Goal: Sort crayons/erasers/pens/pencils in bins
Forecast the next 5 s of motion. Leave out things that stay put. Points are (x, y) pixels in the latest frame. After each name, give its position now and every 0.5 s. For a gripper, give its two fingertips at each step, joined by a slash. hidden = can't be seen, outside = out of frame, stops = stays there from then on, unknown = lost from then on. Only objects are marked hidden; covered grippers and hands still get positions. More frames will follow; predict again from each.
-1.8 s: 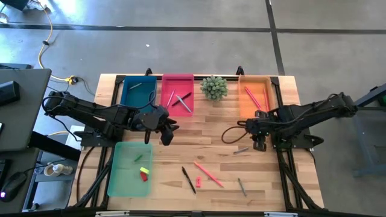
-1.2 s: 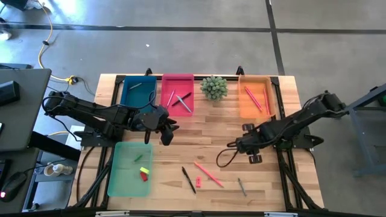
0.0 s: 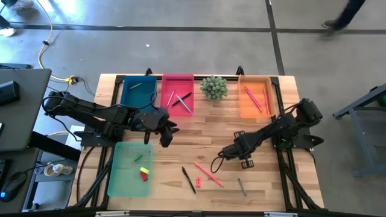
gray-blue crayon: hidden hidden hidden hidden hidden (194, 134) (190, 123) (188, 120) (186, 117) (186, 116) hidden
robot's left gripper: (177, 126)/(179, 129) (177, 133)/(178, 137) (176, 136)/(177, 141) (174, 136)/(174, 144) (176, 137)/(176, 146) (185, 130)/(184, 140) (189, 120)/(189, 130) (189, 115)/(190, 122) (190, 115)/(190, 117) (190, 114)/(190, 115) (178, 105)/(178, 105)
robot's right gripper: (243, 153)/(242, 150) (242, 152)/(242, 152) (233, 156)/(233, 156) (218, 156)/(218, 156) (205, 148)/(205, 148) (195, 134)/(195, 133) (192, 125)/(192, 125) (190, 122)/(190, 122) (190, 119)/(190, 119) (189, 118)/(190, 114) (196, 115)/(196, 107)

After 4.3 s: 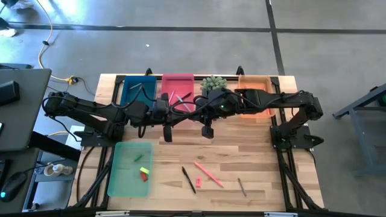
gray-blue crayon: (186, 116) hidden hidden hidden hidden hidden (140, 106) (143, 109) (147, 111) hidden hidden
robot's left gripper: (190, 114)/(190, 115) (185, 108)/(185, 109) (164, 96)/(165, 96) (144, 95)/(144, 96) (140, 99)/(140, 99) (140, 101)/(141, 101) (141, 103)/(142, 104) (140, 101)/(143, 103) (150, 96)/(152, 99) (154, 105)/(156, 108) (155, 110)/(157, 113)
robot's right gripper: (189, 118)/(190, 118) (194, 117)/(194, 110) (197, 115)/(197, 107) (196, 114)/(199, 108) (200, 128)/(204, 123) (206, 141)/(210, 136) (209, 148)/(213, 143) (203, 150)/(207, 145) (200, 138)/(203, 131) (197, 135)/(201, 129) (196, 152)/(201, 147)

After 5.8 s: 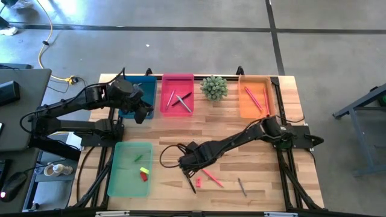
pink pencil: (209, 174) (209, 174) (209, 174) (211, 170) (212, 159) (222, 142) (234, 124) (244, 110) (254, 97) stops
robot's left gripper: (151, 107)/(153, 110) (151, 107)/(152, 110) (151, 107)/(152, 110) (151, 107)/(152, 110) (151, 107)/(152, 110) (151, 107)/(152, 110) (151, 107)/(152, 110) (150, 105)/(152, 108) (149, 106)/(153, 108) (151, 109)/(154, 112) (158, 115)/(161, 119)
robot's right gripper: (195, 164)/(200, 159) (196, 168)/(201, 163) (200, 165)/(201, 164) (201, 163)/(201, 163) (200, 149)/(201, 149) (203, 133)/(203, 133) (225, 113)/(225, 113) (242, 92)/(242, 92) (246, 79)/(246, 79) (250, 86)/(251, 86) (252, 87)/(253, 87)

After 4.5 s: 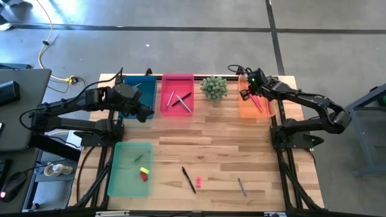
robot's left gripper: (151, 109)/(154, 112) (158, 115)/(161, 119) (175, 128)/(176, 134) (185, 138)/(184, 144) (179, 141)/(176, 148) (177, 152)/(174, 158) (183, 159)/(179, 164) (185, 165)/(181, 170) (186, 169)/(182, 174) stops
robot's right gripper: (250, 86)/(251, 86) (252, 87)/(253, 87) (252, 90)/(255, 89) (245, 90)/(248, 89) (242, 93)/(244, 91) (240, 107)/(243, 105) (236, 114)/(239, 112) (236, 114)/(239, 112) (234, 114)/(237, 112) (234, 115)/(237, 113) (233, 120)/(236, 118)

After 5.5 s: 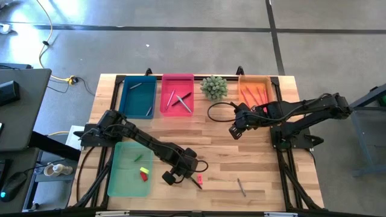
black pen: (191, 178) (186, 179) (192, 163) (190, 134) (195, 128) stops
robot's left gripper: (184, 171)/(184, 172) (180, 171)/(179, 171) (184, 159)/(184, 159) (181, 131)/(181, 131) (179, 115)/(179, 115) (184, 110)/(184, 115) (194, 108)/(193, 113) (196, 123)/(196, 128) (198, 127)/(197, 132) (197, 124)/(196, 129) (196, 127)/(195, 132)
robot's right gripper: (233, 125)/(236, 122) (233, 125)/(236, 122) (235, 124)/(237, 122) (235, 122)/(238, 120) (236, 117)/(239, 115) stops

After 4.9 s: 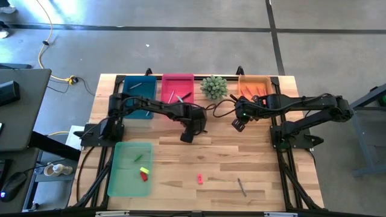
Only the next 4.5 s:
black pen: (195, 128) (195, 128) (194, 130) (196, 133) (196, 123) (189, 100) (182, 94) (178, 97) (177, 99) (177, 100)
robot's left gripper: (197, 127)/(195, 131) (195, 128)/(194, 132) (194, 131)/(194, 131) (197, 133)/(197, 134) (199, 128)/(199, 129) (190, 97)/(190, 98) (180, 94)/(180, 94) (179, 97)/(179, 97) (177, 99)/(178, 99) (177, 100)/(181, 101)
robot's right gripper: (237, 115)/(240, 113) (238, 115)/(241, 112) (242, 109)/(244, 106) stops

